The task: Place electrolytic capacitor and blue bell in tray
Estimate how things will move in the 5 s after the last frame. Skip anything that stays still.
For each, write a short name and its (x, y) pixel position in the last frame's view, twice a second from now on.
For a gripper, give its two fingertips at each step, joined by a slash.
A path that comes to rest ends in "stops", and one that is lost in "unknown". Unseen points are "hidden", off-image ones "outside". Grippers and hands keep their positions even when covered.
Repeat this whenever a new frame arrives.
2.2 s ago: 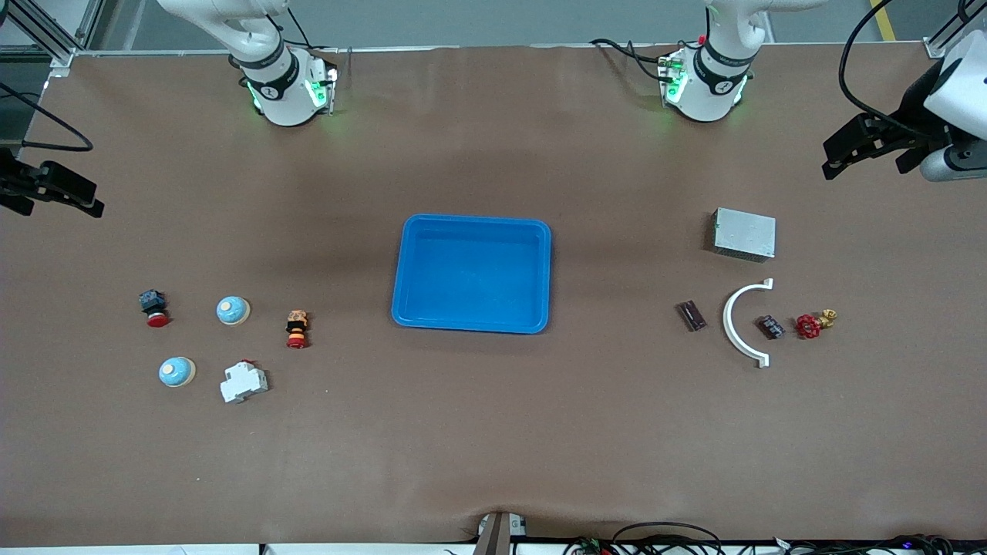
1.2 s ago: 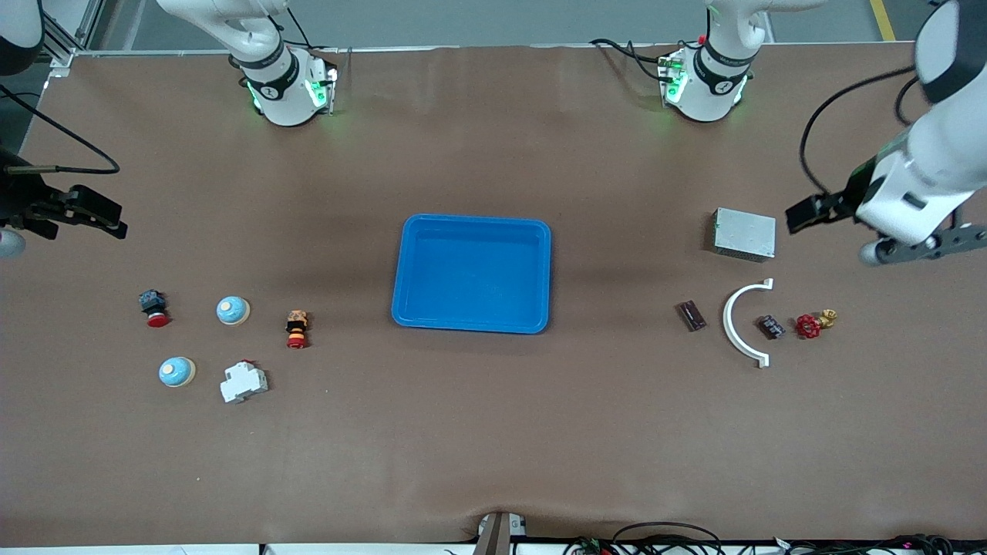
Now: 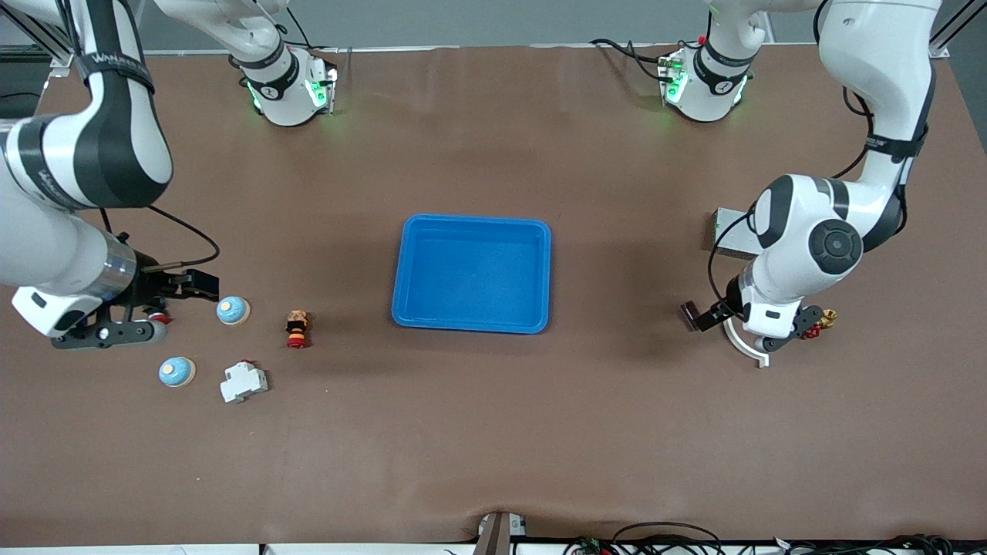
blue bell: (233, 310) (233, 310) (233, 310) (233, 310) (233, 310) (233, 310) (233, 310) (233, 310) (241, 303) (249, 297) (291, 282)
dark brown cylindrical capacitor: (691, 315) (691, 315) (686, 316) (639, 311) (560, 298) (505, 270) (509, 267) stops
robot's left gripper: (701, 324)/(734, 301) (689, 333)/(711, 312) (688, 325)/(697, 316) (639, 325)/(647, 314) (558, 308)/(565, 297) (503, 277)/(509, 266) (510, 270)/(516, 258) (525, 289)/(541, 253) (644, 325)/(662, 285) (731, 328)/(752, 296) (781, 326)/(804, 300)
robot's right gripper: (162, 302)/(216, 297) (183, 342)/(232, 336) (149, 348)/(196, 338) (192, 329)/(232, 322) (201, 321)/(240, 314) (205, 316)/(244, 309) (212, 311)/(249, 304) (212, 310)/(250, 303) (221, 309)/(247, 304) (222, 300)/(248, 295) (277, 276)/(305, 277)

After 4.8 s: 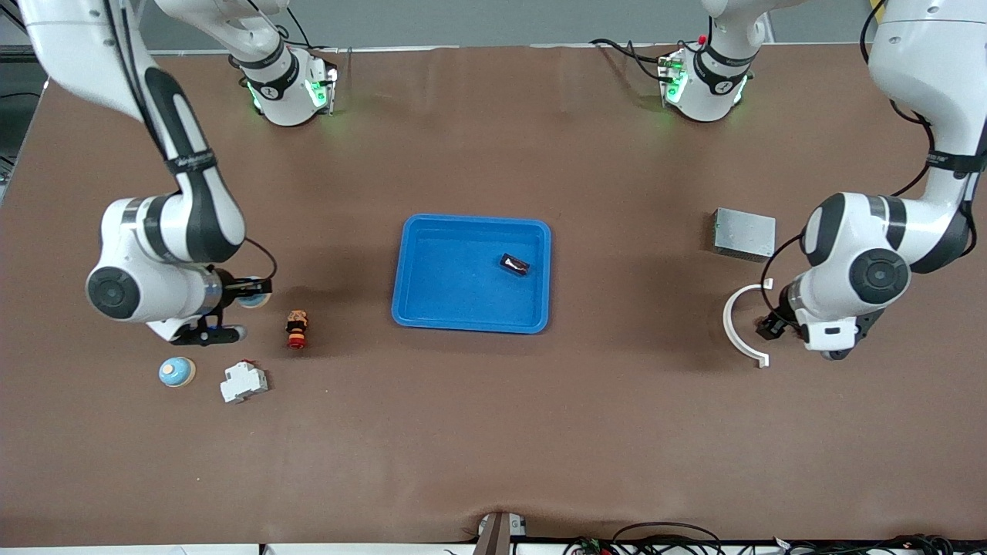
blue bell: (253, 293) (340, 272) (407, 261) (430, 259) (438, 257) stops
small black capacitor: (770, 327) (770, 327) (770, 327) (765, 325) (752, 321) (689, 311) (581, 307) (526, 312) stops
robot's left gripper: (764, 326)/(788, 297) (777, 329)/(798, 305) (770, 335)/(790, 313) (766, 330)/(775, 320) (759, 329)/(767, 317) (683, 309)/(689, 295) (578, 303)/(582, 289) (526, 312)/(529, 298) (514, 317)/(519, 295) (534, 344)/(545, 303) (623, 375)/(645, 333)
robot's right gripper: (240, 287)/(269, 286) (328, 262)/(357, 268) (403, 247)/(431, 256) (421, 246)/(447, 254) (426, 246)/(451, 253) (430, 244)/(455, 249) (426, 244)/(451, 250) (426, 244)/(452, 251) (414, 232)/(453, 241) (288, 258)/(338, 257) (198, 308)/(249, 294)

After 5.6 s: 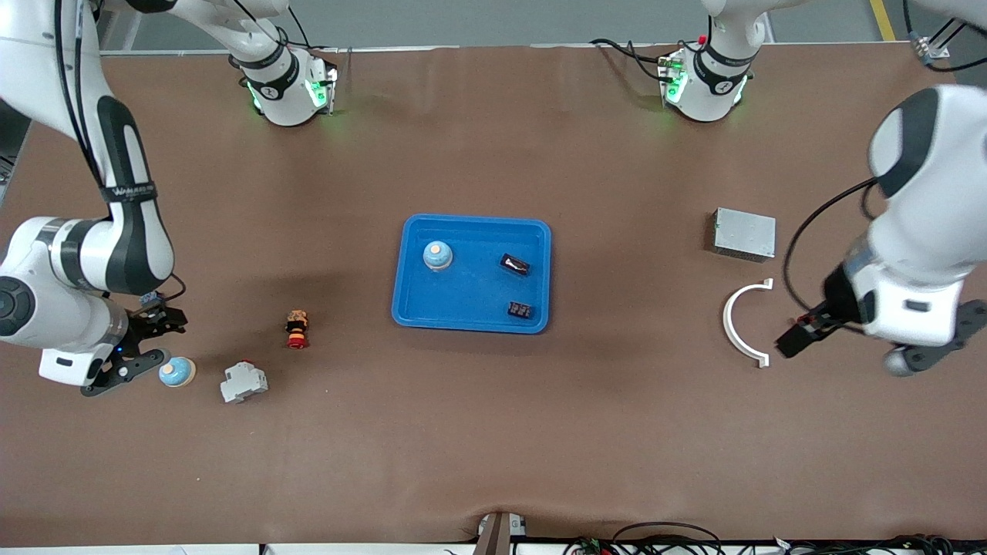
blue bell: (177, 372) (177, 372) (177, 372) (177, 372) (178, 371) (184, 366) (218, 347) (280, 322) (352, 310) (404, 305) (426, 299)
robot's left gripper: (787, 350)/(831, 319) (865, 284)/(924, 262) (888, 218)/(952, 201) (884, 192)/(949, 176) (880, 192)/(946, 177) (864, 186)/(931, 177) (856, 184)/(924, 176) (846, 181)/(914, 174) stops
robot's right gripper: (133, 353)/(179, 330) (135, 372)/(177, 346) (144, 382)/(184, 356) (152, 382)/(191, 356) (161, 380)/(195, 356) (169, 378)/(194, 359) (186, 351)/(211, 335) (259, 316)/(290, 309) (349, 303)/(381, 302) (400, 299)/(430, 302) (412, 290)/(440, 292)

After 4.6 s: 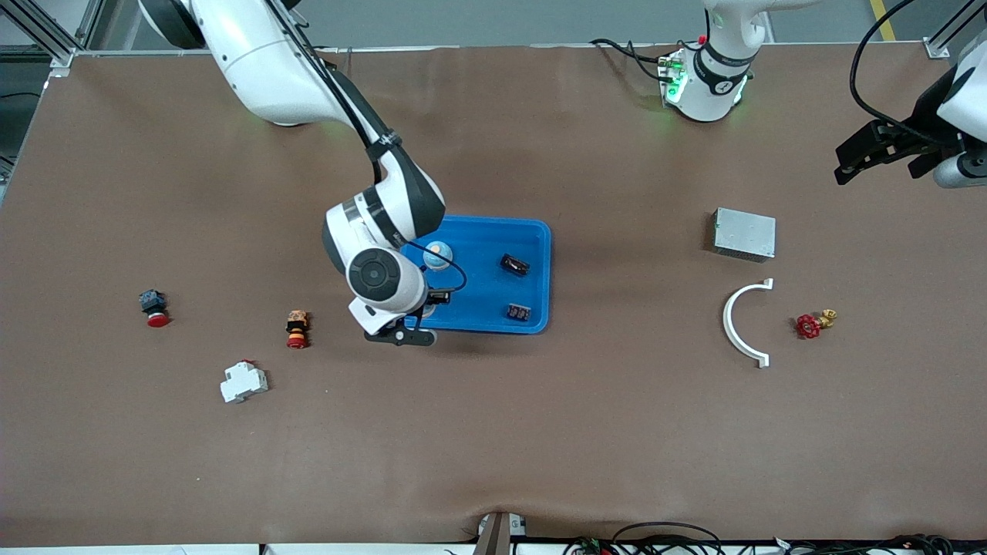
robot's left gripper: (840, 179)/(908, 173) (840, 179)/(908, 173) (841, 179)/(909, 172) (843, 177)/(911, 170) (845, 175)/(913, 168) (845, 175)/(913, 168) (845, 174)/(913, 167) (842, 164)/(910, 157) (825, 156)/(894, 152) stops
robot's right gripper: (407, 297)/(436, 299) (412, 291)/(440, 293) (419, 289)/(446, 290) (415, 290)/(446, 291) (396, 272)/(438, 274) (357, 212)/(407, 213) (274, 165)/(331, 163) (138, 193)/(195, 192) (73, 204)/(130, 210) (64, 203)/(122, 208) (55, 204)/(116, 207)

